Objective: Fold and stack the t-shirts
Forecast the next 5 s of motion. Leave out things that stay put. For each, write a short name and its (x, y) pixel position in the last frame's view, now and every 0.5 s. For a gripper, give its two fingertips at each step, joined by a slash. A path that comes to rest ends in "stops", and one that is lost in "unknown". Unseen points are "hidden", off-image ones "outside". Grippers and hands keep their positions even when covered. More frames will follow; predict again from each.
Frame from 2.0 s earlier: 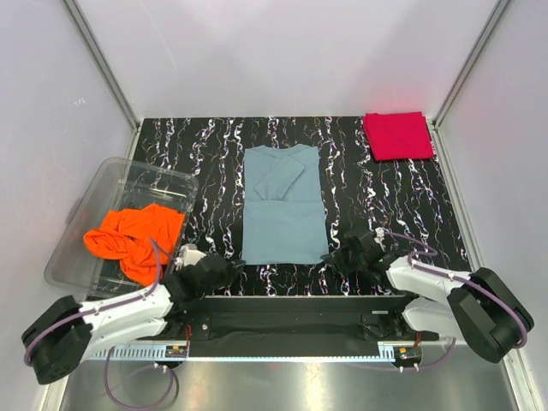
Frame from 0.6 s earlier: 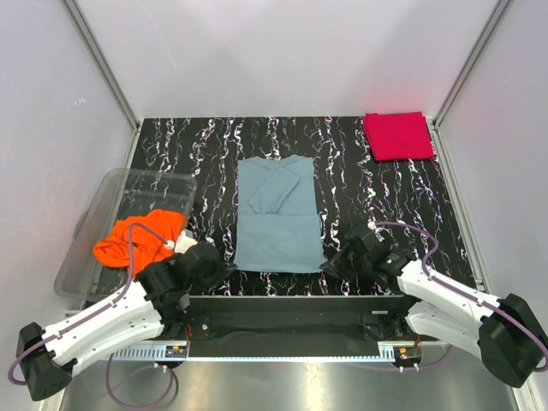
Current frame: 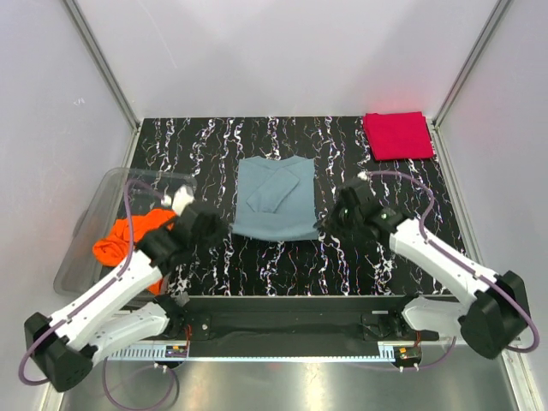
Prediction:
grey-blue t-shirt: (276, 199) (275, 189) (273, 183) (279, 180) (280, 179) (280, 179) (285, 206) (288, 225) stops
robot's left gripper: (229, 227)/(229, 227) (229, 179)/(229, 179) (234, 151)/(234, 151) (231, 140)/(239, 136) (241, 184)/(251, 180) (245, 200)/(249, 198) (250, 232)/(251, 231) (242, 225)/(252, 222) (249, 202)/(259, 200) (254, 199)/(258, 198) (255, 198)/(255, 198)
robot's right gripper: (317, 227)/(317, 227) (316, 178)/(316, 178) (313, 159)/(313, 159) (322, 135)/(331, 144) (315, 172)/(327, 182) (313, 194)/(319, 198) (322, 222)/(322, 222) (324, 223)/(336, 230) (326, 203)/(337, 207) (325, 205)/(331, 206) (328, 203)/(328, 203)

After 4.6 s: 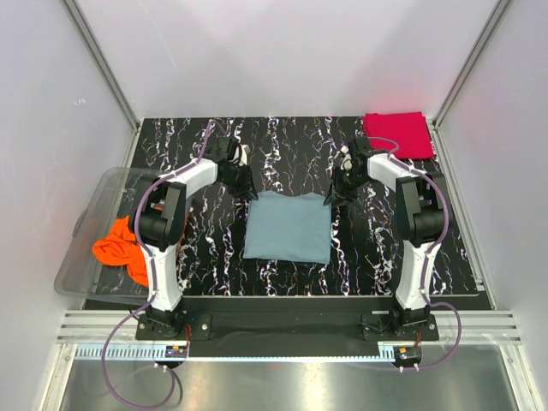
robot's left gripper: (254, 198)/(258, 198) (254, 199)/(254, 199) (249, 194)/(249, 194) (248, 185)/(248, 185) (249, 179)/(249, 179) (256, 171)/(261, 170) (248, 168)/(254, 167) (254, 218)/(258, 217) (251, 218)/(256, 217) (249, 232)/(253, 231) (254, 233)/(260, 232)
robot's right gripper: (325, 204)/(331, 206) (328, 203)/(328, 203) (329, 200)/(329, 200) (330, 192)/(330, 192) (330, 191)/(330, 191) (339, 188)/(344, 191) (326, 173)/(331, 176) (324, 196)/(324, 197) (316, 190)/(319, 192) (318, 235)/(321, 237) (301, 225)/(305, 228)

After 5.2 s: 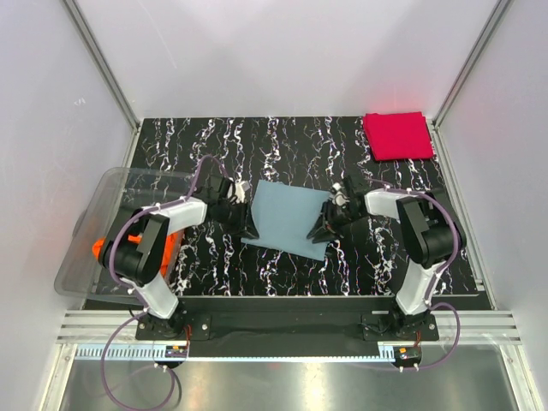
grey-blue t-shirt: (289, 219) (290, 219) (290, 219) (290, 219) (290, 219) (290, 219) (287, 215) (284, 210) (286, 209) (286, 208) (289, 211)
robot's left gripper: (253, 236)/(258, 235) (250, 240)/(264, 237) (277, 279)/(287, 266) (300, 269)/(306, 257) (308, 262)/(314, 252) (312, 256)/(314, 253) (304, 246)/(304, 246) (306, 238)/(306, 238) (306, 234)/(306, 234) (303, 230)/(303, 230) (302, 239)/(304, 230)
robot's right gripper: (308, 237)/(313, 241) (330, 227)/(343, 235) (334, 227)/(348, 236) (336, 225)/(350, 234) (338, 223)/(352, 233) (336, 222)/(352, 233) (328, 218)/(342, 230) (323, 213)/(335, 225) (321, 207)/(331, 220) (320, 206)/(329, 218) (321, 206)/(321, 206)

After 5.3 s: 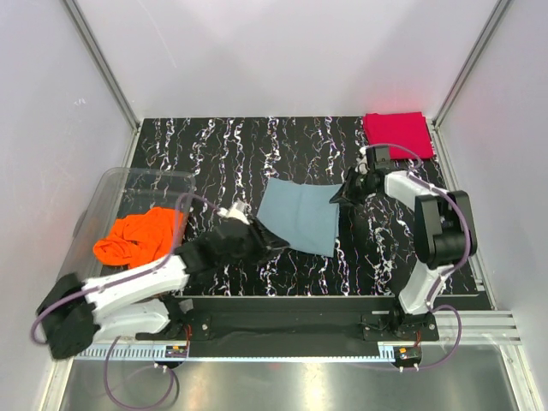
grey-blue t-shirt: (298, 216) (342, 195) (382, 158) (390, 143) (389, 139) (389, 137) (390, 136) (399, 130) (402, 130) (407, 135) (408, 136)
robot's left gripper: (282, 249)/(289, 244) (247, 227)/(256, 228) (240, 225)/(247, 226) (234, 222)/(240, 221) (234, 221)/(239, 220) (235, 226)/(240, 225) (235, 230)/(240, 229) (236, 232)/(241, 230) (236, 234)/(241, 232) (237, 236)/(241, 234) (237, 231)/(242, 230)
robot's right gripper: (333, 202)/(333, 202) (364, 172)/(364, 172) (393, 129)/(393, 129) (406, 112)/(406, 112) (403, 107)/(403, 107) (404, 101)/(404, 101) (406, 100)/(406, 100) (420, 91)/(420, 91) (416, 97)/(416, 97) (415, 104)/(426, 98) (403, 103)/(430, 92)

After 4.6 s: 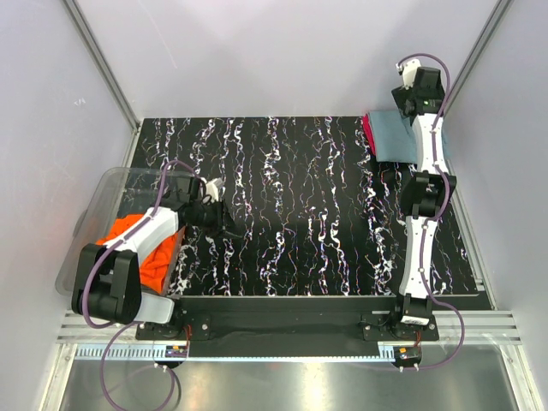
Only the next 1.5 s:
robot's left gripper: (237, 236)/(241, 234) (237, 229)/(243, 228) (234, 232)/(245, 231) (236, 259)/(244, 254)
robot's right gripper: (410, 108)/(435, 97) (381, 102)/(407, 89) (298, 168)/(323, 168) (328, 243)/(343, 256)

